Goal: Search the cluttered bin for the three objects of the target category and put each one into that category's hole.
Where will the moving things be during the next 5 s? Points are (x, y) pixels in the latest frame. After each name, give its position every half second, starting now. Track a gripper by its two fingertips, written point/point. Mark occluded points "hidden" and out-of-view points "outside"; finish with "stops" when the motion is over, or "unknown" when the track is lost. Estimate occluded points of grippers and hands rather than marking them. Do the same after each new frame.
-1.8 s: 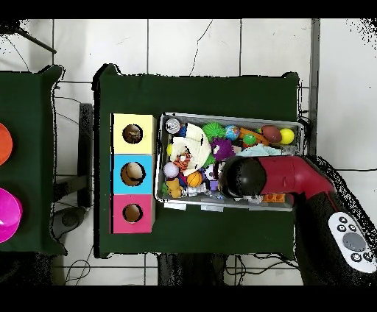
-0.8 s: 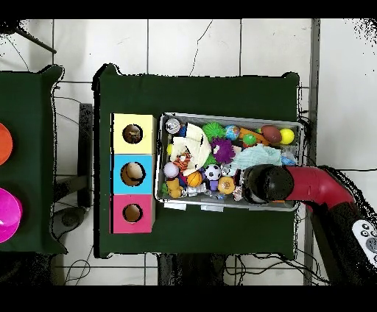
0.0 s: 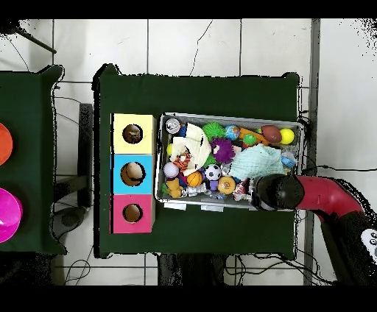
gripper: (248, 185)/(259, 186) (234, 183)/(245, 184) (225, 196)/(236, 196) (221, 202)/(232, 202) (222, 202)/(233, 203) (225, 202)/(236, 203) (228, 202)/(239, 202) (231, 199)/(241, 200) (233, 198)/(244, 199) (232, 197)/(243, 198) (232, 195)/(242, 196)

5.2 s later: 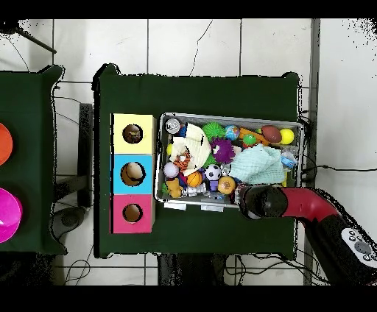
gripper: (232, 195)/(242, 196) (237, 196)/(237, 196) (237, 196)/(237, 196) (241, 192)/(241, 192) (240, 191)/(240, 191) (237, 189)/(237, 189) (227, 188)/(227, 188) (208, 184)/(208, 184) (201, 176)/(201, 176) (207, 170)/(207, 170) (205, 162)/(205, 162)

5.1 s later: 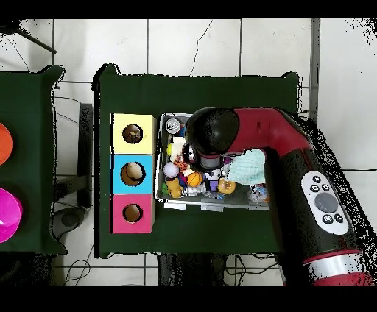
gripper: (204, 161)/(204, 161) (189, 160)/(189, 160) (172, 159)/(172, 159) (149, 152)/(149, 152) (138, 147)/(138, 147) (137, 140)/(137, 140) (142, 142)/(142, 142) (139, 143)/(139, 143) (133, 137)/(133, 137) (135, 137)/(135, 137) (138, 137)/(138, 137)

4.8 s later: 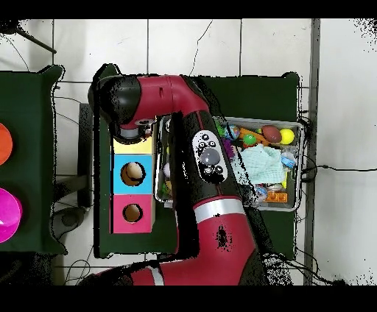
gripper: (137, 137)/(137, 137) (139, 136)/(139, 136) (139, 133)/(139, 133) (137, 132)/(137, 132) (131, 134)/(131, 134) (126, 137)/(126, 137) (129, 138)/(129, 138) (132, 138)/(132, 138) (126, 138)/(139, 137) stops

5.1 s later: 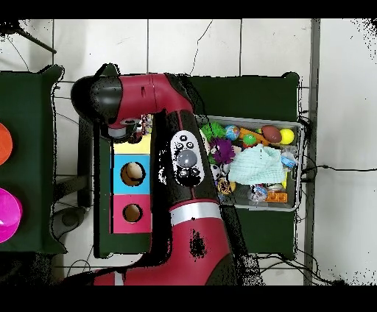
gripper: (125, 136)/(138, 135) (127, 135)/(140, 134) (130, 135)/(143, 134) (135, 134)/(148, 133) (142, 130)/(143, 129) (143, 129)/(143, 129) (143, 130)/(143, 130) (134, 140)/(134, 140) (124, 151)/(124, 151) (124, 152)/(124, 152) (135, 155)/(135, 155)

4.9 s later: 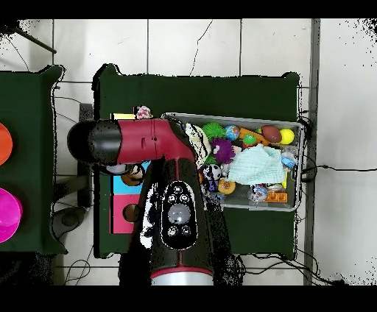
gripper: (135, 155)/(135, 155) (139, 158)/(139, 158) (140, 141)/(140, 141) (140, 123)/(140, 123) (141, 119)/(141, 119) (140, 120)/(144, 120) (135, 117)/(149, 118) (135, 117)/(149, 118) (136, 118)/(150, 119) stops

